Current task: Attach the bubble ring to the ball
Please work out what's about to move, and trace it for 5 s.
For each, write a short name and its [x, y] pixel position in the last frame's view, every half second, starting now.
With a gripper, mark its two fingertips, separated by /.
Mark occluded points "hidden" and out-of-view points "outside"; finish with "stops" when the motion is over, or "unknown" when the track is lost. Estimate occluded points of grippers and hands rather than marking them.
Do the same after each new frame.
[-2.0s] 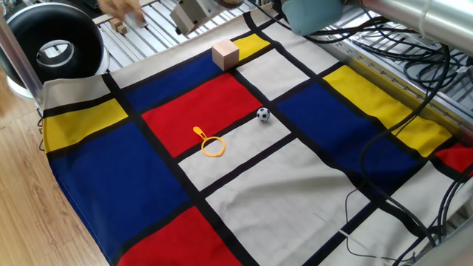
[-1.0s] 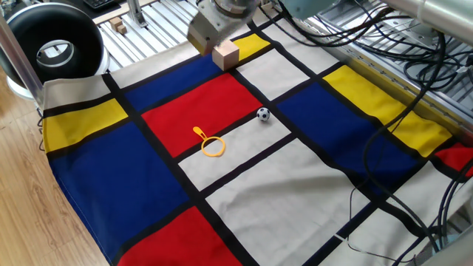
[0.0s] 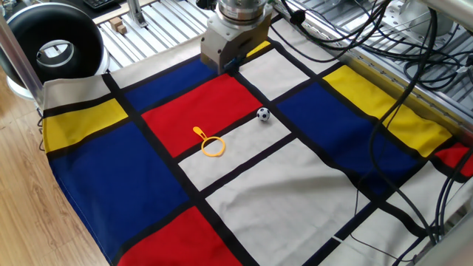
gripper: [233, 71]/[235, 69] [241, 71]/[243, 69] [244, 71]/[246, 70] [244, 71]/[246, 69] [242, 71]/[245, 69] [236, 70]/[238, 68] [232, 67]/[234, 65] [231, 67]/[234, 66] [234, 70]/[237, 68] [238, 74]/[240, 72] [235, 74]/[237, 72]

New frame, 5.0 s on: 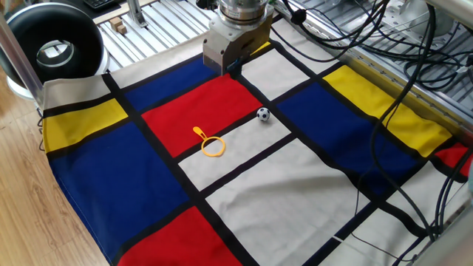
gripper: [234, 75]/[236, 74] [205, 107]/[207, 105] [195, 114]/[197, 113] [197, 119]/[199, 117] [198, 128]/[205, 123] [195, 130]/[202, 126] [199, 129]/[205, 125] [198, 131]/[205, 126] stops

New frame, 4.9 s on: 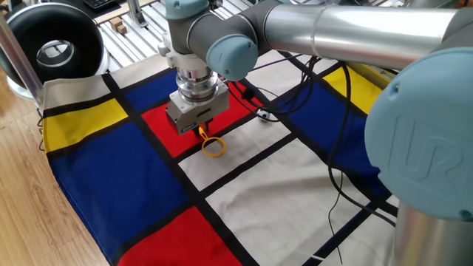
yellow bubble ring: [211, 143] [211, 143] [211, 143] [214, 136] [216, 129] [222, 121] [242, 105] [255, 100] [260, 100] [259, 105] [259, 108]
gripper: [201, 133]/[208, 129] [200, 133]/[207, 129] [202, 131]/[205, 130] [202, 131]/[205, 130] [203, 128]/[205, 127] [209, 109]/[211, 108] [225, 93]/[227, 91] [242, 91]/[244, 90] [246, 93]/[247, 91] [245, 97]/[246, 95] [246, 100]/[247, 98]

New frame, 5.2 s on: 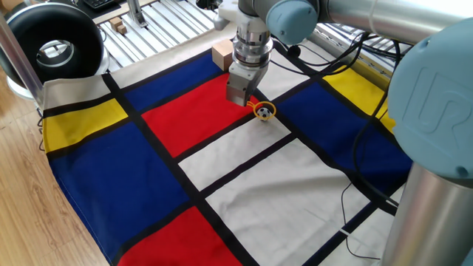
gripper: [246, 101]/[247, 99] [246, 103]/[247, 101] [246, 103]/[247, 102] [246, 104]/[247, 103] [246, 105]/[247, 103] [246, 107]/[247, 105] [246, 108]/[247, 106] stops

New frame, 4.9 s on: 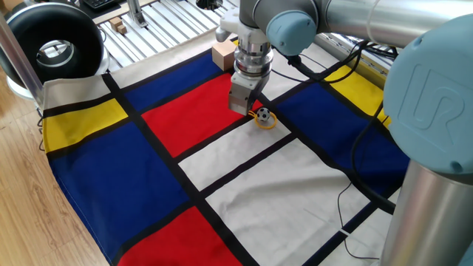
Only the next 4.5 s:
gripper: [246, 112]/[250, 107] [247, 108]/[250, 103] [244, 98]/[247, 93] [230, 87]/[232, 86] [231, 91]/[233, 90] [247, 101]/[249, 99] [259, 110]/[261, 108] [264, 115]/[266, 114] stops

